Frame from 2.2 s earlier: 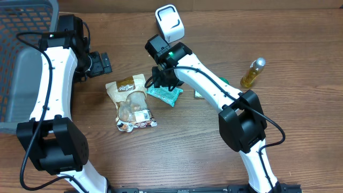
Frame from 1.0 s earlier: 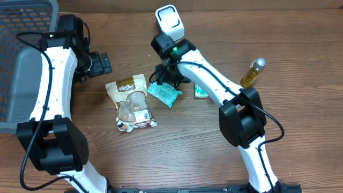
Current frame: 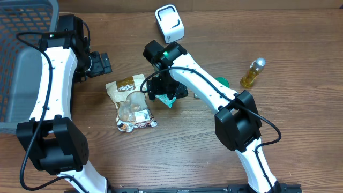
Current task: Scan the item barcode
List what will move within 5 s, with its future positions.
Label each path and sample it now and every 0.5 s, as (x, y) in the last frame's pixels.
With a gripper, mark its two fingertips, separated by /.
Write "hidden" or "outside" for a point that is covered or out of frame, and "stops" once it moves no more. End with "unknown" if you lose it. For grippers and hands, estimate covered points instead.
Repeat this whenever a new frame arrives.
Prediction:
robot's right gripper: (155, 100)/(176, 97) (160, 103)/(176, 101) (166, 111)/(182, 109) (165, 83)/(190, 83) (174, 77)/(199, 79) stops

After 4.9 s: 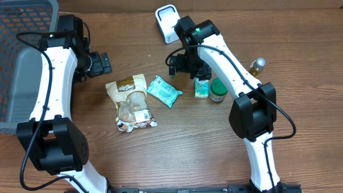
robot's left gripper: (82, 79)/(108, 71) (82, 79)/(108, 71) (82, 79)/(108, 71) (82, 79)/(108, 71) (82, 79)/(108, 71) (83, 79)/(109, 71) (121, 67)/(121, 67) (147, 76)/(147, 76) (151, 87)/(151, 87) stops
robot's right gripper: (174, 77)/(199, 79) (174, 77)/(199, 79) (174, 77)/(199, 79) (174, 77)/(199, 79) (174, 77)/(199, 79) (171, 71)/(195, 74) (173, 88)/(185, 89) (166, 99)/(179, 101) (167, 91)/(179, 94) (163, 91)/(173, 94) (165, 86)/(170, 88)

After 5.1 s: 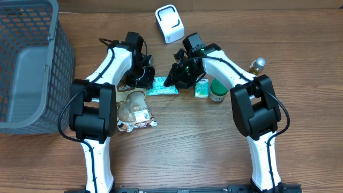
teal wipes packet: (163, 86) (164, 85) (164, 84) (165, 85) (166, 85) (166, 85) (166, 85) (167, 80) (168, 68) (165, 43) (164, 26)
robot's left gripper: (151, 87)/(151, 87) (151, 87)/(151, 87) (134, 47)/(135, 47) (97, 45)/(123, 41) stops
robot's right gripper: (165, 85)/(170, 87) (167, 86)/(168, 86) (170, 85)/(170, 85) (171, 83)/(171, 83) (172, 84)/(172, 84) (172, 84)/(172, 84) (172, 84)/(172, 84) (172, 84)/(172, 84) (174, 72)/(174, 72) (175, 37)/(175, 37) (178, 21)/(178, 21)

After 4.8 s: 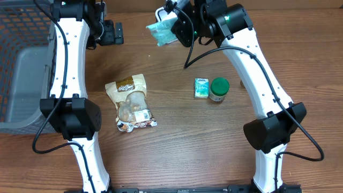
teal wipes packet: (163, 32) (165, 17) (163, 14) (163, 9) hidden hidden hidden hidden hidden hidden hidden
robot's right gripper: (175, 28)/(175, 28) (178, 16)/(178, 16) (177, 12)/(177, 12) (175, 9)/(175, 9) (182, 3)/(182, 3) (176, 5)/(176, 5) (173, 12)/(173, 12) (178, 16)/(178, 16) (178, 24)/(178, 24) (175, 23)/(175, 23) (185, 30)/(185, 30)

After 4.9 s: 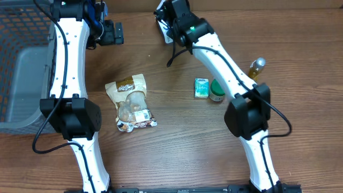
teal wipes packet: hidden (185, 83) (189, 92) (192, 102) (194, 107) stops
beige and brown snack bag: (131, 103) (131, 103) (131, 103) (131, 103) (131, 103) (131, 103) (131, 103) (131, 103) (156, 94) (160, 93) (160, 93)
robot's right gripper: (182, 25)/(182, 25) (189, 79)/(189, 79) (189, 91)/(190, 91) (197, 100)/(207, 91) (178, 82)/(198, 70) (152, 79)/(158, 77) (131, 99)/(131, 99) (138, 99)/(138, 99) (165, 88)/(165, 88) (182, 84)/(183, 84) (177, 103)/(178, 103)

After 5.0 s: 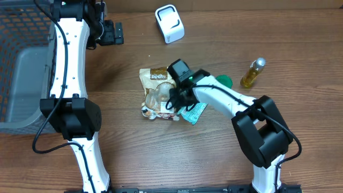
beige and brown snack bag: (160, 93) (154, 95) (151, 96) (151, 96) (151, 96) (151, 96) (151, 96) (152, 96) (153, 95) (155, 94) (153, 99)
robot's left gripper: (96, 45)/(122, 41) (96, 45)/(122, 41) (96, 45)/(122, 41) (96, 45)/(122, 41) (99, 41)/(125, 35) (116, 61)/(116, 61) (117, 80)/(117, 80) (127, 107)/(127, 107) (133, 108)/(133, 108) stops
robot's right gripper: (177, 103)/(178, 103) (157, 116)/(159, 115) (151, 97)/(162, 93) (159, 87)/(175, 81) (159, 88)/(176, 81) (158, 86)/(176, 79) (158, 85)/(175, 78) (155, 83)/(172, 76) (150, 88)/(165, 81) (150, 85)/(165, 77) (152, 91)/(168, 83)

